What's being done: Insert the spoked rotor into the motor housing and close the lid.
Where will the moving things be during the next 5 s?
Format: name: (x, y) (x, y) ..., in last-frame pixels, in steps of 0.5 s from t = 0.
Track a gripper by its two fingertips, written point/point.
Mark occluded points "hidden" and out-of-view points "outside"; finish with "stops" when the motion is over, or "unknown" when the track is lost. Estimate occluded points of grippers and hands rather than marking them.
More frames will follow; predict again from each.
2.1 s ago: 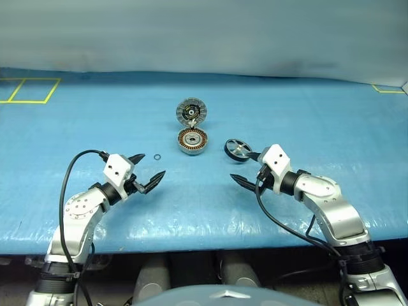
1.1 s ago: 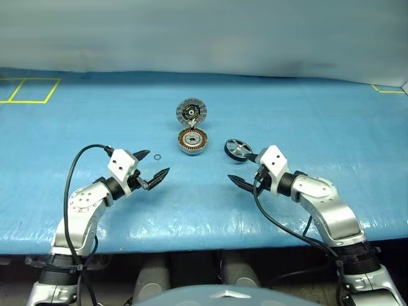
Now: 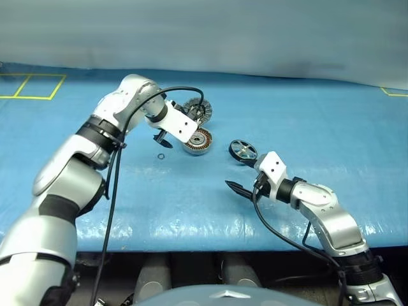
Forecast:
motor housing with copper coils: (197, 141) (197, 141) (198, 141) (198, 141) (198, 141) (197, 143) (201, 150) (194, 166) (195, 169) (195, 171) (193, 175)
round metal housing lid: (197, 112) (197, 112) (198, 111) (198, 111) (198, 111) (198, 114) (208, 123) (203, 138) (204, 141) (204, 143) (201, 145)
left gripper: (195, 119)/(173, 147) (205, 131)/(173, 151) (208, 135)/(177, 156) (210, 134)/(182, 154) (209, 136)/(184, 156) (207, 139)/(189, 155) (211, 147)/(190, 162) (207, 165)/(183, 177) (207, 168)/(184, 180) (208, 171)/(186, 183) (203, 159)/(178, 193)
right gripper: (240, 161)/(224, 180) (244, 164)/(228, 185) (243, 164)/(227, 185) (244, 165)/(227, 186) (244, 167)/(227, 187) (245, 165)/(228, 185) (248, 163)/(230, 182) (249, 160)/(230, 179) (246, 159)/(228, 178) stops

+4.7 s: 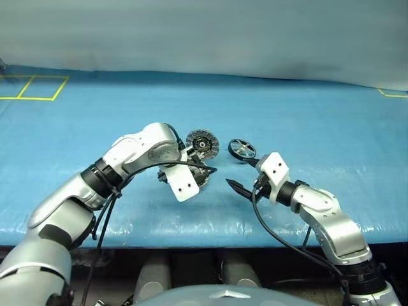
small dark washer ring: hidden hidden hidden (160, 156) (160, 156) (161, 156) (163, 157) (174, 158) (187, 160) (193, 171) (193, 171)
left gripper: (207, 164)/(182, 188) (201, 156)/(175, 196) (189, 139)/(193, 171) (161, 143)/(175, 163) (152, 149)/(170, 163) (156, 151)/(170, 160) (162, 154)/(167, 159) (175, 156)/(177, 160) (188, 158)/(189, 162) (193, 169)/(194, 173) (193, 168)/(194, 173)
right gripper: (244, 159)/(226, 178) (248, 156)/(229, 174) (243, 156)/(224, 173) (239, 165)/(221, 183) (233, 169)/(216, 189) (230, 169)/(213, 189) (231, 167)/(214, 187) (229, 168)/(213, 187) (226, 171)/(211, 189) stops

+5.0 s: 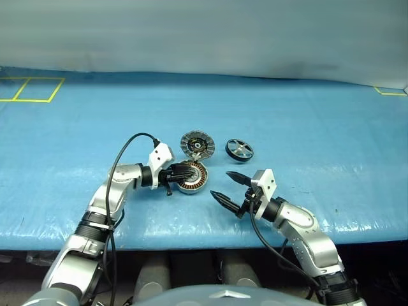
round metal housing lid: (198, 145) (198, 145) (198, 145) (203, 152) stops
small dark washer ring: (193, 171) (191, 171) (191, 172) (187, 175) stops
left gripper: (193, 168)/(194, 173) (192, 168)/(193, 173) (191, 170)/(193, 174) (189, 163)/(197, 178) (189, 158)/(196, 166) (188, 164)/(191, 169) (187, 170)/(188, 173) (187, 169)/(189, 171) (189, 168)/(190, 171) (189, 172)/(190, 175) (186, 165)/(187, 168)

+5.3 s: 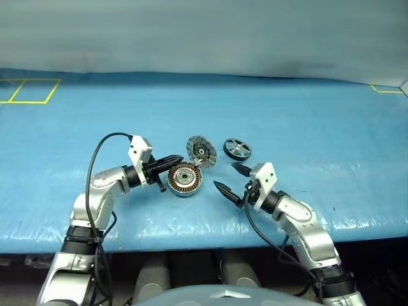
spoked rotor: (237, 150) (237, 150) (237, 150) (236, 151) (234, 150) (234, 150) (242, 155) (216, 181) (191, 175) (190, 174) (187, 174)
left gripper: (182, 156)/(184, 159) (182, 159)/(183, 162) (180, 164)/(181, 166) (179, 164)/(180, 166) (178, 163)/(180, 166) (178, 163)/(179, 166) (178, 163)/(180, 165) (179, 164)/(181, 167) (174, 169)/(176, 171) (170, 167)/(171, 170) (169, 166)/(171, 168)
right gripper: (231, 164)/(214, 181) (250, 143)/(233, 158) (247, 143)/(236, 152) (244, 153)/(237, 159) (242, 153)/(240, 158) (243, 155)/(241, 158) (247, 161)/(245, 163) (223, 186)/(221, 189) (198, 178)/(197, 182) (198, 178)/(196, 182) (194, 178)/(193, 181)

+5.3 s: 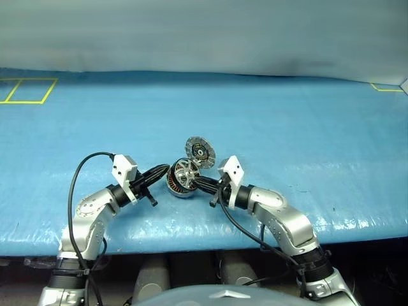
round metal housing lid: (201, 152) (200, 152) (200, 152) (200, 153) (185, 170) (182, 177) stops
left gripper: (169, 164)/(170, 167) (169, 164)/(170, 167) (169, 163)/(171, 166) (170, 166)/(171, 169) (170, 156)/(171, 159) (172, 161)/(173, 164) (170, 171)/(171, 173) (168, 171)/(168, 174) stops
right gripper: (193, 178)/(191, 181) (196, 173)/(189, 183) (219, 173)/(217, 177) (210, 147)/(209, 150) (186, 164)/(185, 167) (180, 173)/(179, 176) (185, 166)/(172, 183) stops

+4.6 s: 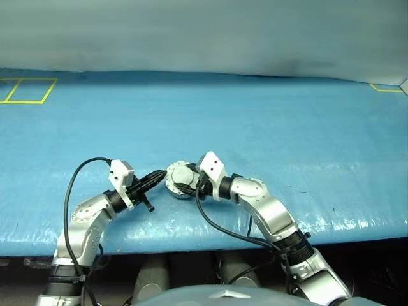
left gripper: (166, 170)/(167, 173) (166, 170)/(168, 173) (168, 170)/(170, 173) (169, 170)/(170, 173) (172, 171)/(173, 174) (174, 174)/(175, 177) (173, 175)/(175, 178) (173, 175)/(175, 178) (173, 175)/(175, 177) (173, 173)/(174, 176) (171, 171)/(173, 174)
right gripper: (186, 165)/(174, 184) (183, 166)/(173, 186) (182, 166)/(172, 186) (185, 165)/(176, 186) (187, 165)/(178, 185) (187, 165)/(178, 185) (190, 162)/(179, 182) (197, 155)/(181, 175) (212, 171)/(197, 176) (198, 181)/(193, 183) (196, 179)/(193, 180)

